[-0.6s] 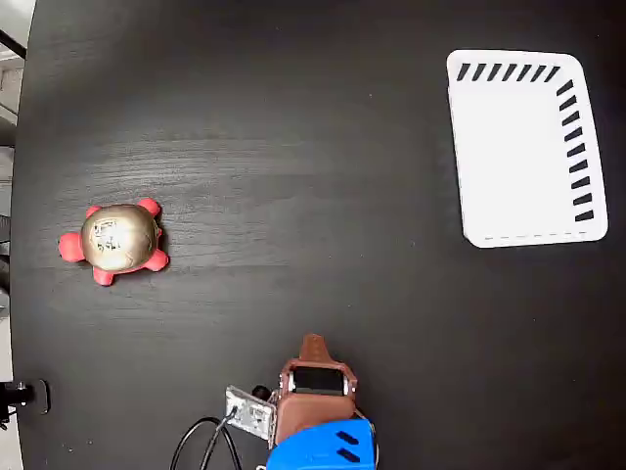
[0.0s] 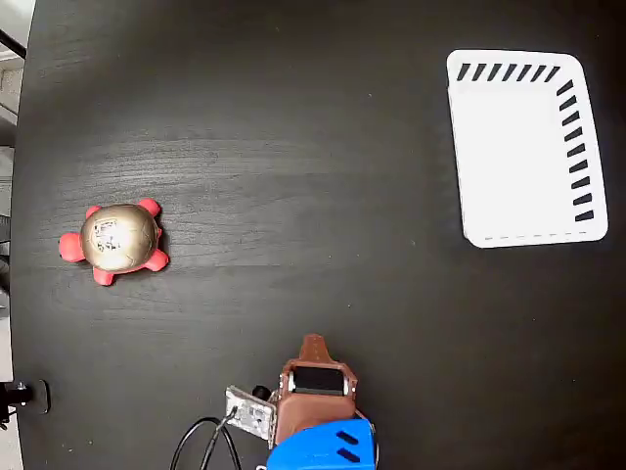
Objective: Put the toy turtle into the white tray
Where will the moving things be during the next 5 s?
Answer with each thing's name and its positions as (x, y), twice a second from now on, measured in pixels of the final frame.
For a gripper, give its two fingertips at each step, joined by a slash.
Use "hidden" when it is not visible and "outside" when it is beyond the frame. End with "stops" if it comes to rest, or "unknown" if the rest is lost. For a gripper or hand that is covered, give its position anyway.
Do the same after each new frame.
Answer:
red toy turtle with gold shell: (117, 241) (117, 241) (117, 241) (117, 241) (117, 241) (117, 241) (117, 241) (117, 241) (117, 241) (117, 243) (126, 254)
brown gripper on blue arm: (313, 335)/(313, 343) (309, 332)/(309, 340) (305, 330)/(305, 338) (244, 296)/(245, 308) (164, 260)/(171, 290) (140, 236)/(150, 286) (115, 211)/(129, 282) (100, 193)/(113, 277) (100, 194)/(109, 275) (103, 204)/(107, 276) (113, 219)/(113, 285)

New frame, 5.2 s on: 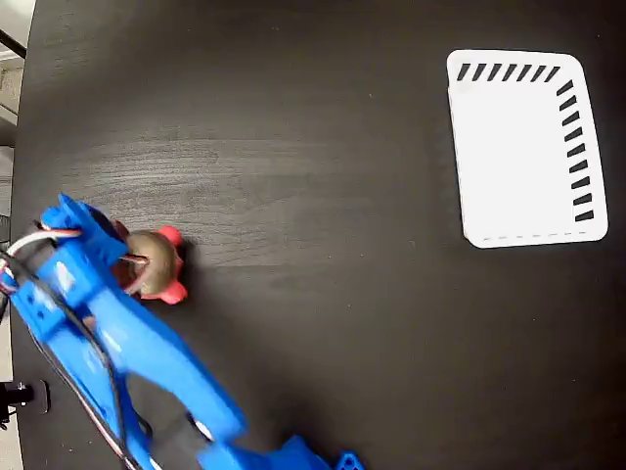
red toy turtle with gold shell: (133, 262) (242, 225) (426, 185) (520, 141) (522, 142) (518, 149) (518, 153) stops
brown gripper on blue arm: (119, 226)/(118, 293) (238, 188)/(231, 256) (443, 154)/(405, 204) (547, 117)/(496, 158) (552, 115)/(498, 159) (558, 104)/(496, 161) (536, 109)/(483, 167) (465, 117)/(429, 170) (317, 148)/(308, 182) (270, 232)/(271, 247) (290, 308)/(291, 317)

